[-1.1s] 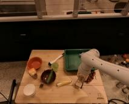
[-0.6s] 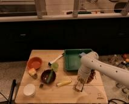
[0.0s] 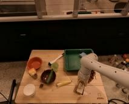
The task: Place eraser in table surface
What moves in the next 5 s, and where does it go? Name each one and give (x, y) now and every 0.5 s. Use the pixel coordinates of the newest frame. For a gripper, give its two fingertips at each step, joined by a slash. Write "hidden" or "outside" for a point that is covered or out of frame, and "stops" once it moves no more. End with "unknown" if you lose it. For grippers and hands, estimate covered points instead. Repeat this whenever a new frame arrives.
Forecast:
whiteboard eraser: (81, 88) (78, 87) stops
robot's right gripper: (83, 85)/(75, 82) (86, 86)/(72, 81) stops

